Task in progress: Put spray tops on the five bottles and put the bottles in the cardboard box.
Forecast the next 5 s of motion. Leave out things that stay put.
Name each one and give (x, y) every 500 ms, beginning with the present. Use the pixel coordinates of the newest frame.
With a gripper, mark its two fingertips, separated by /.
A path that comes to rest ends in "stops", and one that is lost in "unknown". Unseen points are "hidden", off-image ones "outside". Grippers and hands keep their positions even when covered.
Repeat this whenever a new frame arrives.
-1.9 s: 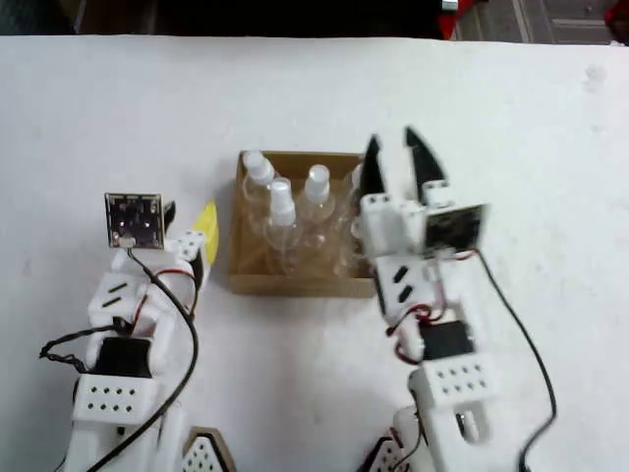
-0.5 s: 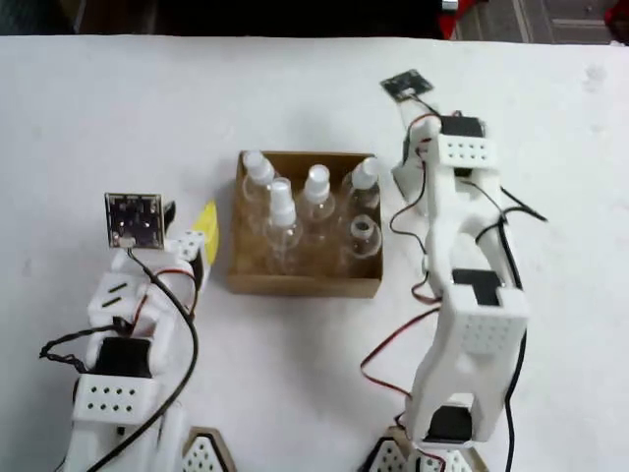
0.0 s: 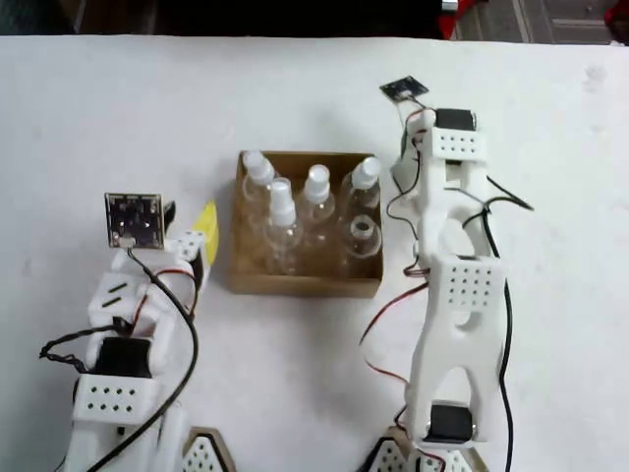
white spray top with dip tube: hidden hidden hidden hidden hidden (463, 117) (431, 110) (400, 121) (388, 133) (392, 126) (397, 132)
right gripper: (418, 201)/(441, 187) (433, 191)/(444, 183) (476, 144)/(491, 140) (468, 123)/(493, 120) (460, 103)/(495, 101) (444, 88)/(485, 88) (418, 80)/(456, 84) (387, 96)/(419, 95) (373, 113)/(402, 110) (377, 105)/(406, 101) (382, 110)/(411, 108)

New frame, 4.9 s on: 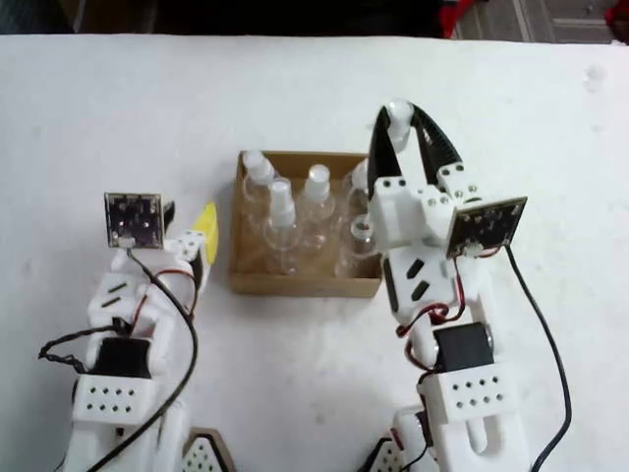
white spray top with dip tube: (398, 129) (391, 144) (377, 184) (371, 201) (367, 213) (365, 221) (372, 225) (369, 226) (366, 226) stops
right gripper: (383, 106)/(413, 104) (377, 125)/(404, 123) (364, 167)/(389, 162) (357, 185)/(382, 180) (353, 198)/(377, 195) (351, 206)/(375, 204) (353, 216)/(390, 206) (352, 214)/(383, 206) (351, 211)/(376, 206) stops

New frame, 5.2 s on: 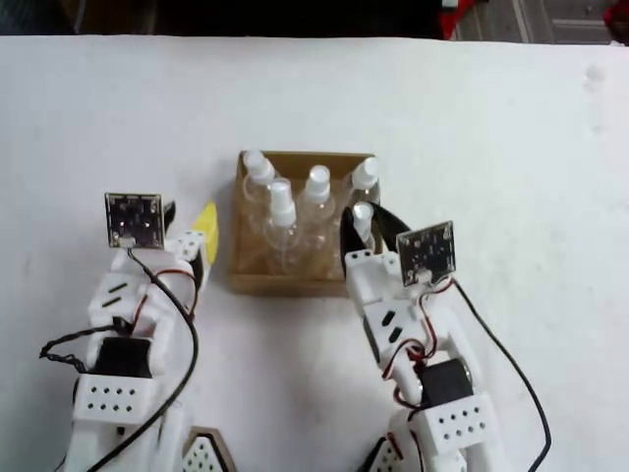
left gripper: (173, 202)/(212, 202) (173, 202)/(212, 202) (173, 202)/(212, 202) (173, 202)/(212, 202) (173, 202)/(212, 202) (173, 202)/(212, 202) (173, 202)/(212, 202) (162, 202)/(197, 200) (139, 200)/(163, 196) (120, 193)/(133, 192) (129, 225)/(138, 224)
right gripper: (347, 206)/(371, 203) (346, 208)/(370, 203) (345, 209)/(370, 204) (347, 211)/(376, 204) (350, 212)/(384, 202) (353, 212)/(391, 201) (362, 207)/(403, 195) (410, 225)/(452, 213) (465, 257)/(495, 248) (465, 254)/(481, 252) (450, 254)/(459, 256)

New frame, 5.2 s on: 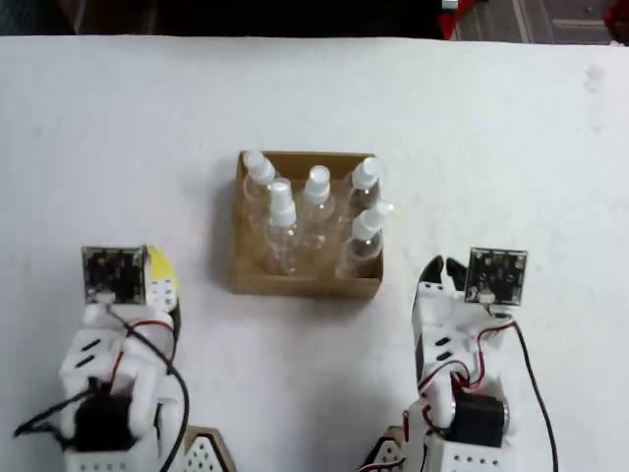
left gripper: (141, 248)/(149, 246) (176, 286)/(184, 285) (182, 304)/(191, 303) (188, 319)/(197, 319) stops
right gripper: (439, 256)/(449, 258) (428, 281)/(435, 283) (401, 302)/(409, 303) (400, 324)/(408, 324) stops

